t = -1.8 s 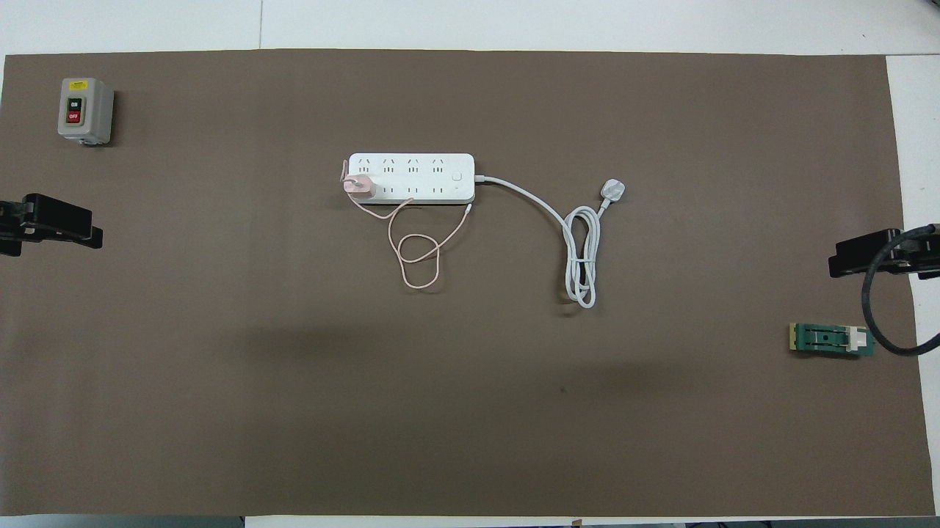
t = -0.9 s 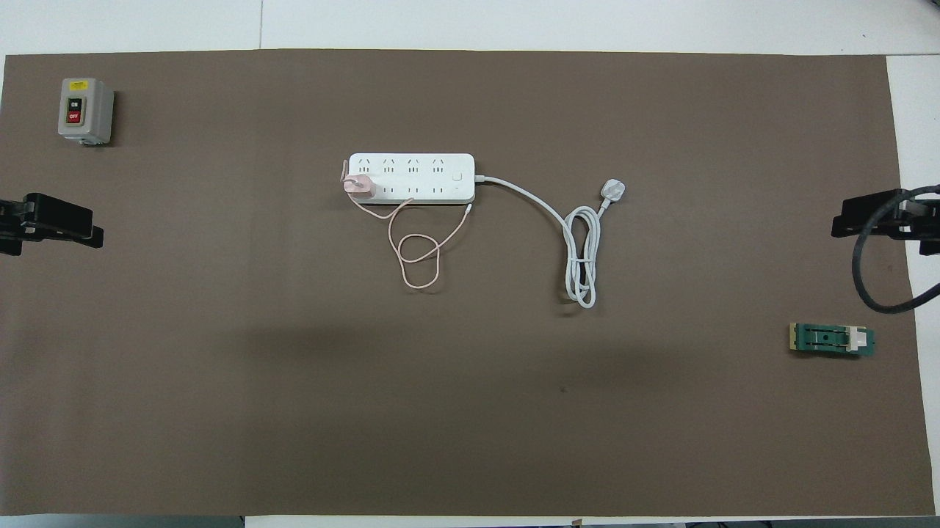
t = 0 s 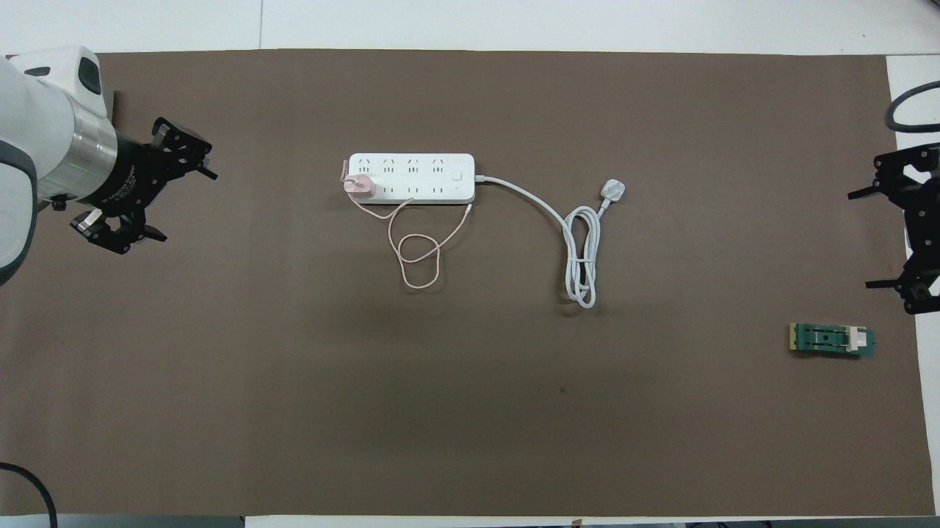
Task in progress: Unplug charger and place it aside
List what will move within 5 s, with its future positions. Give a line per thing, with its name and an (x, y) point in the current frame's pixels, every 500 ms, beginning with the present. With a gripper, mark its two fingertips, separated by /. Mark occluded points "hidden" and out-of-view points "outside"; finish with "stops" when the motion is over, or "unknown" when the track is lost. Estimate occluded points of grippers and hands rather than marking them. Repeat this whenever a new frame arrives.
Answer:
robot's left gripper: (190, 187)/(136, 239) (190, 187)/(136, 239) (230, 179)/(180, 230) (255, 183)/(197, 223) (269, 129)/(256, 192) (332, 152)/(325, 205) (340, 138)/(341, 191) (354, 152)/(354, 197) (360, 173)/(359, 194) stops
robot's right gripper: (875, 278)/(858, 198) (848, 271)/(840, 190) (725, 241)/(717, 170) (583, 183)/(584, 117) (500, 157)/(501, 98) (459, 173)/(459, 116) (450, 187)/(450, 135) (453, 197)/(451, 146) stops

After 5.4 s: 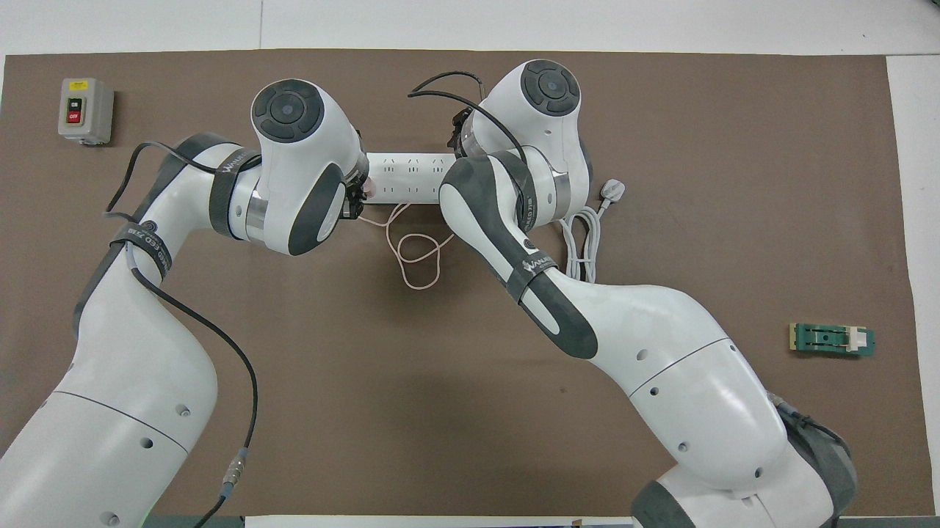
robot's right gripper: (453, 195)/(450, 145) (443, 201)/(440, 152) (438, 203)/(436, 154) (435, 207)/(432, 158) (438, 204)/(434, 155) (442, 201)/(437, 152) (445, 199)/(440, 150) (452, 202)/(447, 154) stops

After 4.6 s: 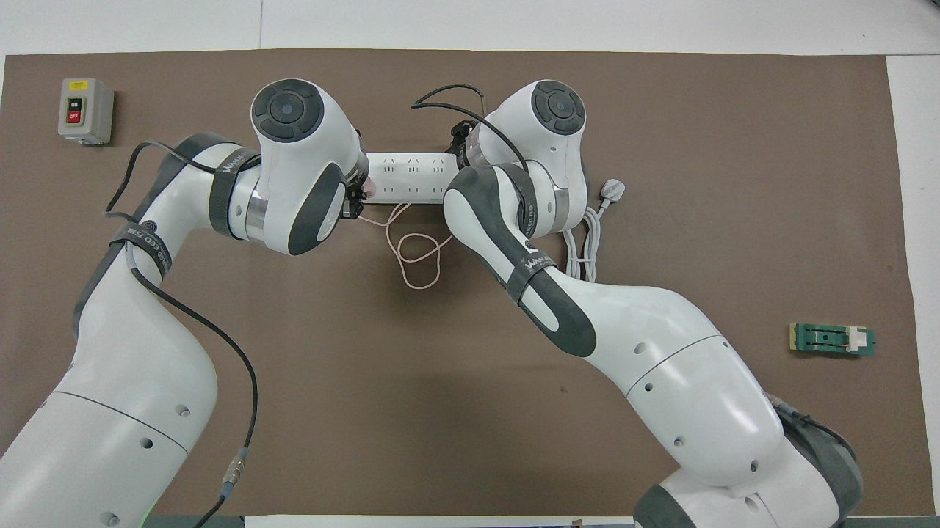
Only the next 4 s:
pink charger with cable: (358, 185) (336, 172) (216, 180) (130, 210) (144, 219) (167, 213) stops
robot's left gripper: (360, 176)/(359, 194) (336, 162)/(336, 181) (232, 167)/(226, 188) (88, 194)/(76, 214) (139, 206)/(114, 245) (104, 206)/(42, 242) (97, 249)/(16, 261) (107, 234)/(28, 239) (112, 226)/(32, 229)
robot's right gripper: (451, 201)/(448, 155) (451, 201)/(449, 156) (452, 201)/(449, 156) (454, 201)/(451, 152) (511, 172)/(505, 116) (652, 151)/(627, 92) (781, 177)/(727, 125) (881, 202)/(801, 175) (910, 240)/(829, 227)

